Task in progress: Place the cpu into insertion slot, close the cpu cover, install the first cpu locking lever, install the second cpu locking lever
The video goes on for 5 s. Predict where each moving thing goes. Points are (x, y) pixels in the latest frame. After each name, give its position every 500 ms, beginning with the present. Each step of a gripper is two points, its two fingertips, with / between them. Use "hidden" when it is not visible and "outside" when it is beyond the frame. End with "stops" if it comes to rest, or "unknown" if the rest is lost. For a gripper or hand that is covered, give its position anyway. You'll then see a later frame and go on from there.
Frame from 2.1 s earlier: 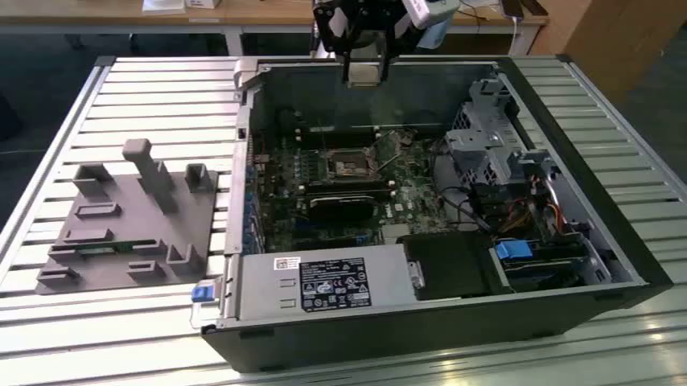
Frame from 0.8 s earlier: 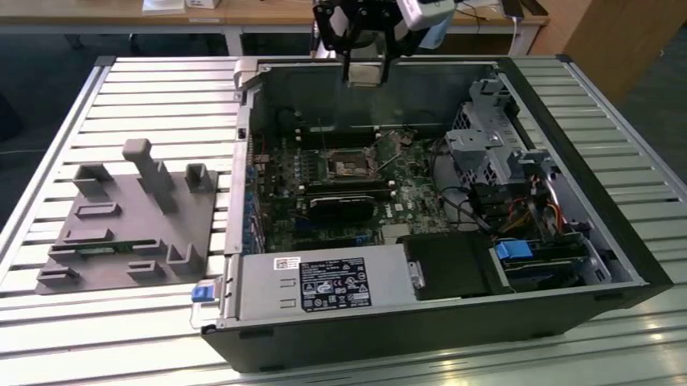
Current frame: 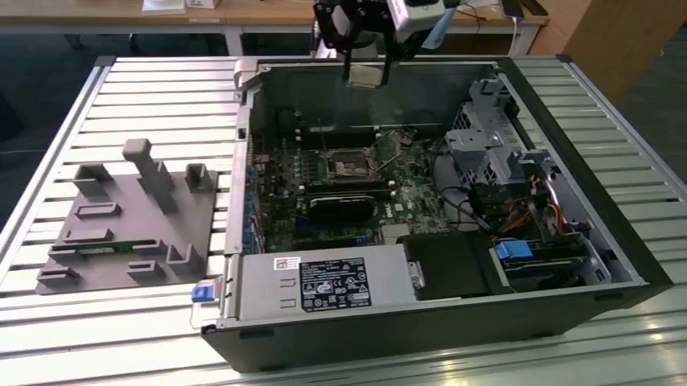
square CPU chip: (365, 76) (365, 77) (366, 78) (366, 79) (366, 80) (366, 82) (366, 84) (366, 86) (366, 89) stops
gripper: (381, 90)/(349, 86) (381, 92)/(350, 85) (382, 93)/(351, 85) (382, 95)/(353, 86) (383, 97)/(354, 86) (383, 99)/(355, 87) (383, 102)/(356, 88) (383, 104)/(358, 90) (382, 106)/(358, 91) stops

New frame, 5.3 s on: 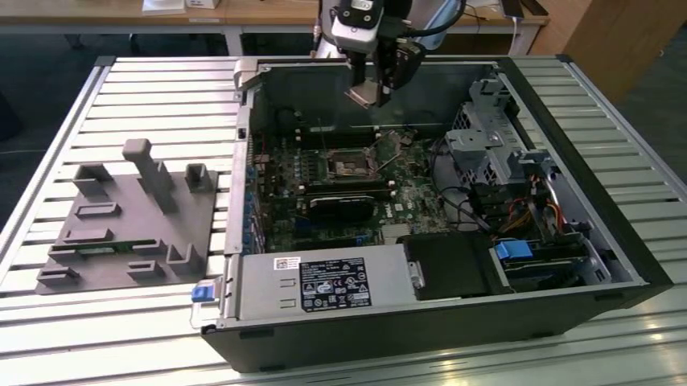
square CPU chip: (365, 94) (365, 97) (364, 100) (364, 103) (364, 105) (363, 107) (362, 109) (361, 111) (361, 114) (360, 117) (359, 121)
gripper: (380, 112)/(359, 96) (379, 116)/(358, 99) (378, 120)/(359, 102) (377, 123)/(360, 104) (376, 125)/(360, 106) (374, 127)/(361, 108) (373, 130)/(362, 110) (372, 132)/(362, 112) (371, 134)/(363, 114) (369, 137)/(362, 117) (367, 141)/(360, 121)

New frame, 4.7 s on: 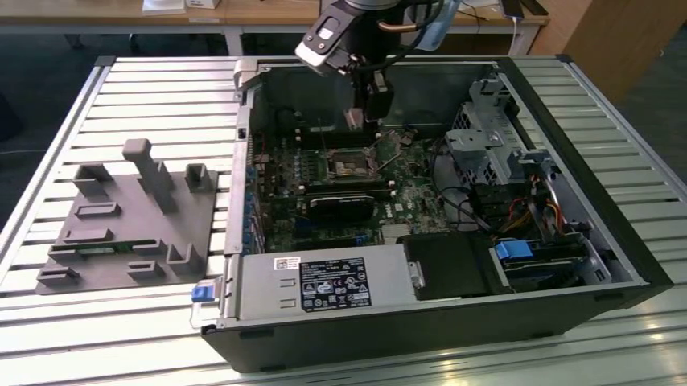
square CPU chip: (360, 119) (359, 122) (358, 126) (357, 129) (356, 132) (355, 135) (355, 137) (354, 138) (354, 140) stops
gripper: (368, 138)/(361, 118) (367, 142)/(360, 122) (365, 147)/(359, 127) (363, 149)/(358, 130) (362, 151)/(357, 131) (361, 154)/(357, 134) (360, 157)/(356, 137) (360, 158)/(356, 139) stops

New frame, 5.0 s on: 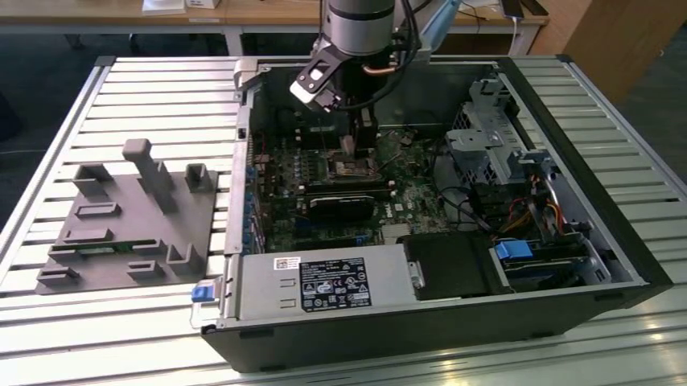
square CPU chip: (354, 145) (354, 148) (354, 151) (354, 152) (354, 154) (354, 156) (354, 157) (354, 159) stops
gripper: (360, 163)/(356, 144) (359, 166)/(355, 147) (359, 169)/(354, 150) (358, 170)/(354, 151) (358, 172)/(354, 153) (357, 173)/(353, 154) (357, 174)/(353, 156) stops

